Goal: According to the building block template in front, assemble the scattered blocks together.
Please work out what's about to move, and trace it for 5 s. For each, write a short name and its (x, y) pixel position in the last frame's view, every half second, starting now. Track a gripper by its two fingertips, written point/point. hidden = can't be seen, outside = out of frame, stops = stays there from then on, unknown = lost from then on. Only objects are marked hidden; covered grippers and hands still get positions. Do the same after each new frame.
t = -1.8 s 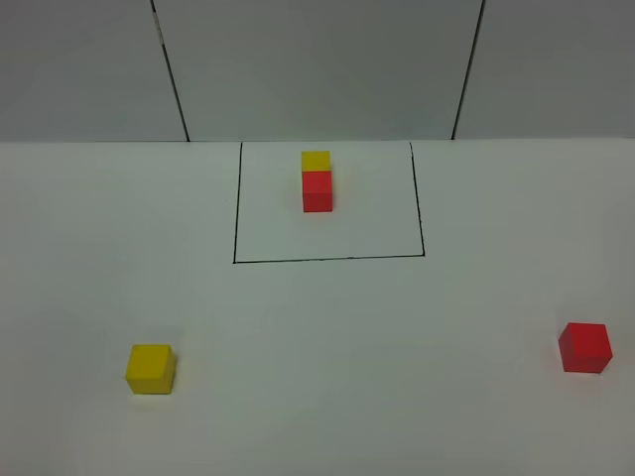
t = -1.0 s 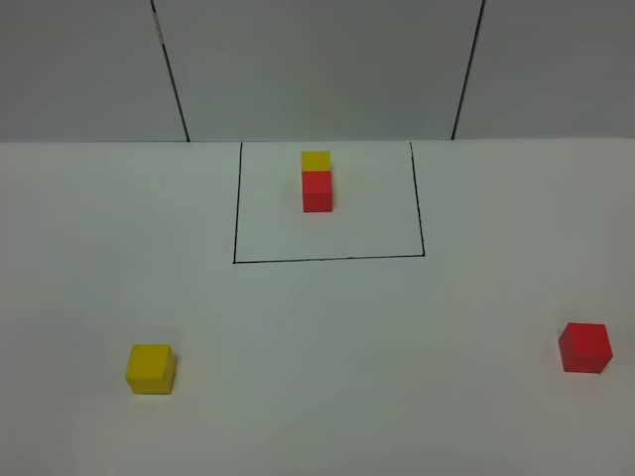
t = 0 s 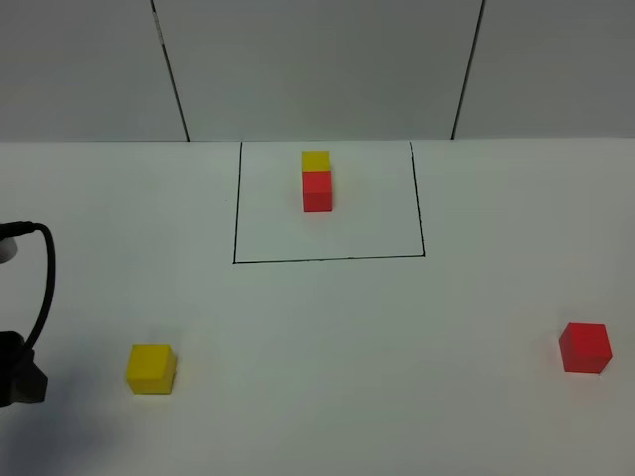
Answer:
yellow cube: (151, 369) (151, 369) (151, 369) (151, 369) (151, 366) (153, 346) (154, 327) (152, 318) (173, 301) (208, 276) (245, 271)
left gripper: (0, 397)/(38, 401) (45, 372)/(108, 376) (83, 361)/(160, 366) (108, 369)/(184, 376) (118, 365)/(189, 373) (124, 343)/(183, 355) (130, 320)/(177, 337) (132, 306)/(170, 330) (160, 291)/(181, 320) (205, 274)/(203, 303) (245, 270)/(235, 301)

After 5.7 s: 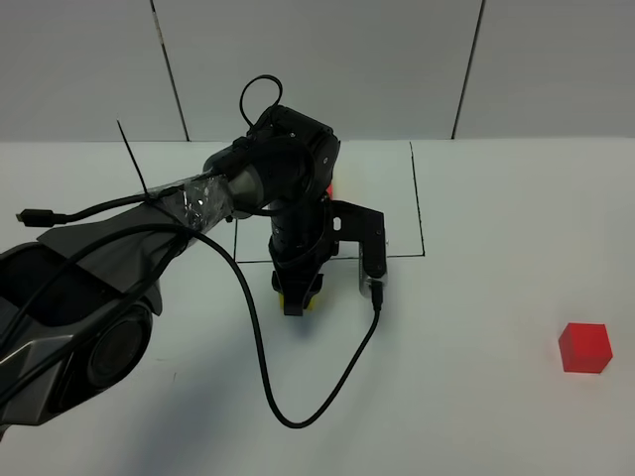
left gripper: (299, 281)/(293, 314) (304, 283)/(300, 316) (305, 283)/(302, 317) (308, 278)/(310, 311) (314, 257)/(329, 278) (262, 203)/(285, 217) (118, 118)/(142, 132) (0, 59)/(11, 74) outside outside outside

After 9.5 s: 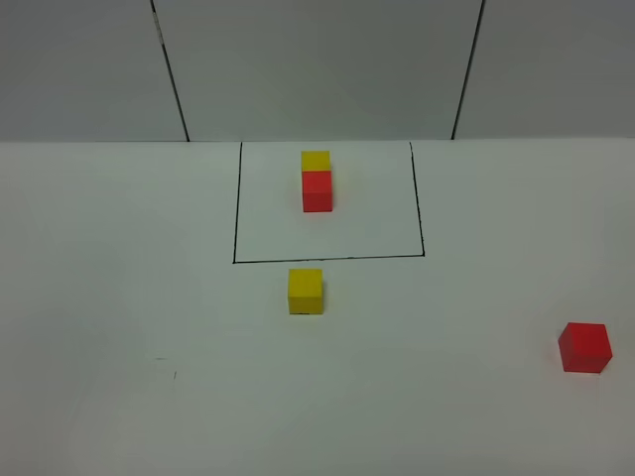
red cube: (585, 348) (585, 348) (585, 348) (585, 348) (576, 332) (502, 299) (408, 286) (367, 294) (353, 294) (346, 294) (346, 294)
right gripper: outside (594, 397)/(633, 424) (560, 360)/(633, 366) (542, 351)/(631, 346) (548, 352)/(609, 342) (503, 312)/(523, 320) (422, 284)/(430, 321) (382, 286)/(390, 320) (370, 286)/(378, 321) (364, 287)/(372, 323) (363, 288)/(371, 324)

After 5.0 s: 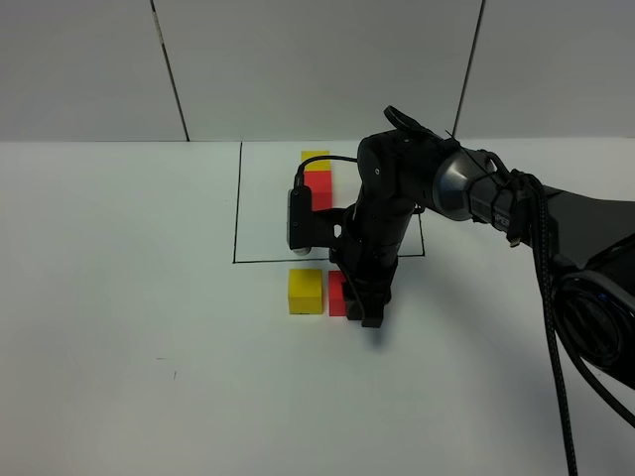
right gripper: (363, 288)/(371, 324) (361, 288)/(369, 324) (359, 288)/(367, 324) (359, 288)/(367, 324) (340, 296)/(367, 285) (384, 271)/(407, 269) (427, 246)/(448, 253) (463, 227)/(483, 240) (405, 248)/(428, 258) (338, 261)/(333, 290) (329, 277)/(323, 321)

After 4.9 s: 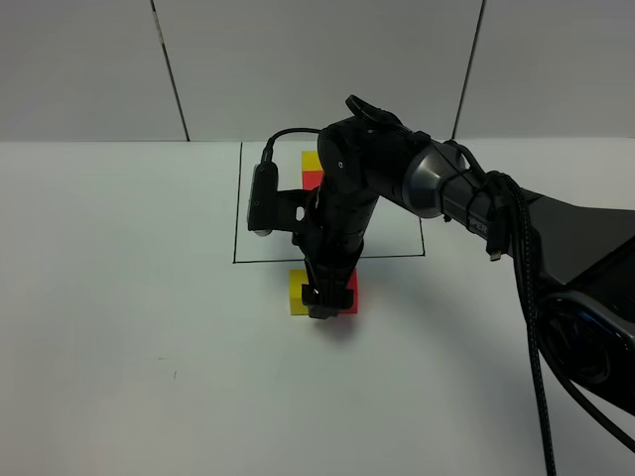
yellow cube: (307, 292) (306, 292) (306, 294) hidden hidden hidden hidden hidden (343, 278) stops
red cube: (339, 291) (340, 293) (340, 297) (344, 289) (346, 298) (346, 305) stops
right gripper: (329, 276)/(322, 316) (328, 281)/(324, 333) (335, 284)/(321, 324) (359, 281)/(322, 298) (367, 293)/(325, 301) (366, 302)/(325, 308) (368, 302)/(326, 308) (386, 279)/(315, 292) (428, 244)/(338, 259) (524, 180)/(433, 193) (620, 117)/(528, 127)

